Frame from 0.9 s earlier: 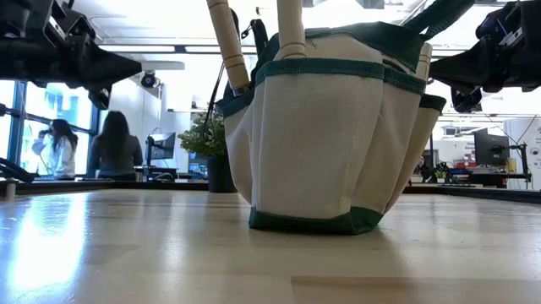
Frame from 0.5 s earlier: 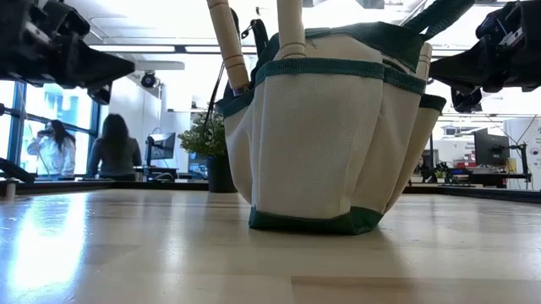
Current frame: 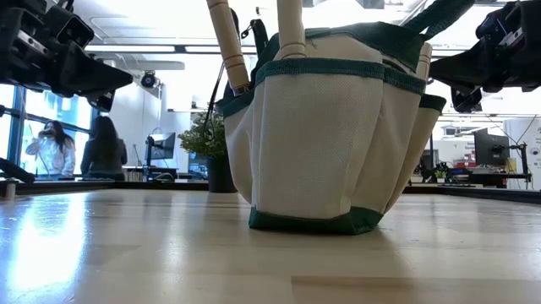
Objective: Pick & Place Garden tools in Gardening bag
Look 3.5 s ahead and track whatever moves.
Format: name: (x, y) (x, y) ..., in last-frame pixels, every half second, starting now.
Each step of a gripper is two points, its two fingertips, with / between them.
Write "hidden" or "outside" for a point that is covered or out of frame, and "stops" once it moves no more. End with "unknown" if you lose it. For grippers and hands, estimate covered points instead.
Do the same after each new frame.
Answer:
robot's left gripper: (129, 88)/(129, 88) (129, 88)/(129, 88) (128, 73)/(128, 73) stops

